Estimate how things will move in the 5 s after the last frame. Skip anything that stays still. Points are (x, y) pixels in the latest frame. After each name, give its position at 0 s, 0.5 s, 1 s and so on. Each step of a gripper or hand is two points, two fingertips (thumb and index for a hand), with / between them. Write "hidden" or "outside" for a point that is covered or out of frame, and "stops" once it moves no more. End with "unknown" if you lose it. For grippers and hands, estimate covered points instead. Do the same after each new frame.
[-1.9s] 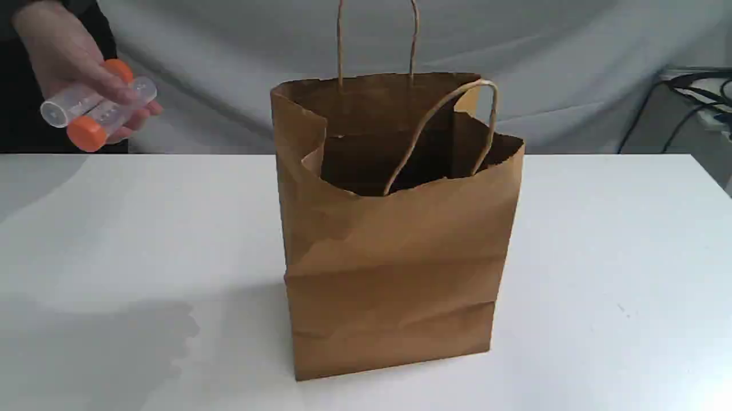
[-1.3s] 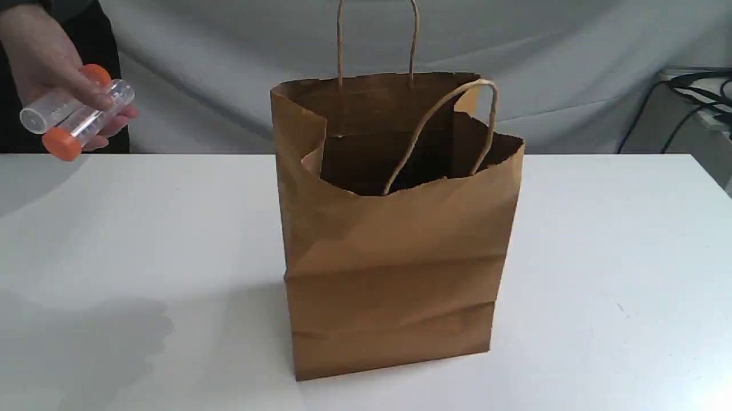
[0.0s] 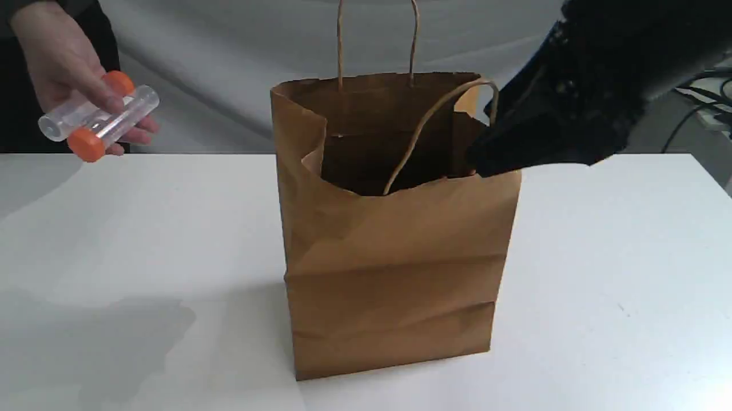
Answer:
brown paper bag: (395, 224) (395, 224) (395, 224) (395, 224) (395, 224) (395, 224) (395, 224) (394, 224) (396, 214) (412, 188) (426, 192)
clear tube with orange cap: (113, 123) (111, 124) (108, 122) (106, 123) (101, 116) (106, 102) (109, 99) (111, 96) (113, 93) (125, 85) (233, 35)
clear tube with orange cap: (86, 106) (84, 107) (80, 104) (80, 106) (75, 97) (81, 80) (83, 78) (84, 76) (86, 74) (99, 66) hidden
left gripper: outside outside outside outside outside (282, 96)/(291, 82) (303, 94)/(312, 80) (322, 99)/(330, 85) (312, 117)/(316, 105) (281, 96)/(286, 82) (283, 107)/(287, 94)
right gripper: (468, 155)/(480, 174) (456, 136)/(467, 153) (451, 135)/(462, 151) (450, 136)/(462, 153) (451, 142)/(464, 158) (453, 147)/(465, 162) (452, 147)/(465, 163) (452, 147)/(465, 163) (453, 147)/(465, 163) outside outside
human hand: (120, 108)/(157, 128) (119, 110)/(153, 128) (117, 108)/(151, 126) (117, 111)/(150, 127) (110, 101)/(144, 120) (116, 86)/(150, 110) (118, 84)/(151, 105) (119, 82)/(151, 102) (122, 78)/(153, 99) (133, 69)/(164, 86) (228, 34)/(264, 36)

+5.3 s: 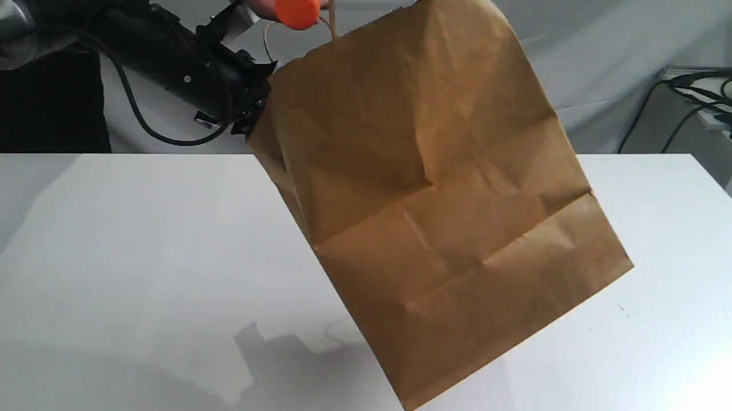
brown paper bag: (435, 194) (433, 195) (406, 163) (377, 141) (358, 139) (353, 161) (355, 194) (357, 213) (357, 220) stops
left gripper: (284, 114)/(287, 100) (284, 113)/(287, 100) (284, 79)/(286, 66) (282, 53)/(284, 42) (280, 49)/(282, 38) (283, 63)/(284, 53) (291, 91)/(292, 80) (307, 107)/(309, 95) (320, 107)/(322, 95) (306, 79)/(297, 73) (284, 41)/(256, 45)
right gripper: outside outside outside outside (414, 108)/(421, 123) (396, 147)/(403, 166) (385, 167)/(391, 187) (383, 171)/(389, 190) (385, 175)/(390, 195) (389, 169)/(395, 190) (388, 167)/(394, 188)
human hand: (286, 14)/(325, 6) outside (143, 37)/(154, 50) (146, 42)/(149, 53) (150, 51)/(140, 57) (105, 68)/(90, 66) outside outside outside outside outside

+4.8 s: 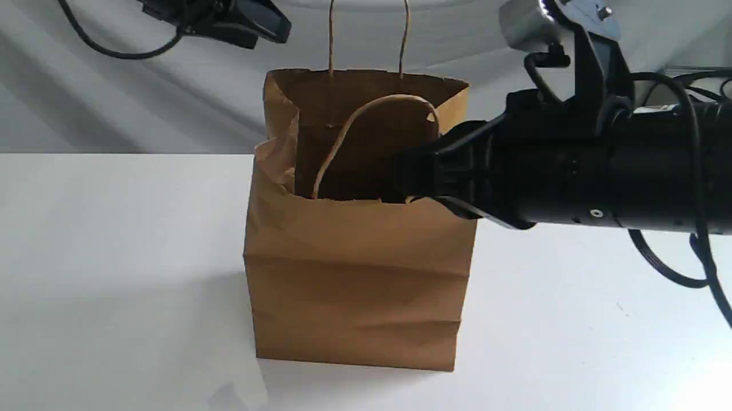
right gripper: (393, 167)/(399, 190) (381, 167)/(386, 186) (377, 157)/(381, 181) (451, 149)/(464, 209) (545, 143)/(567, 246) (638, 137)/(670, 282) outside outside outside outside outside

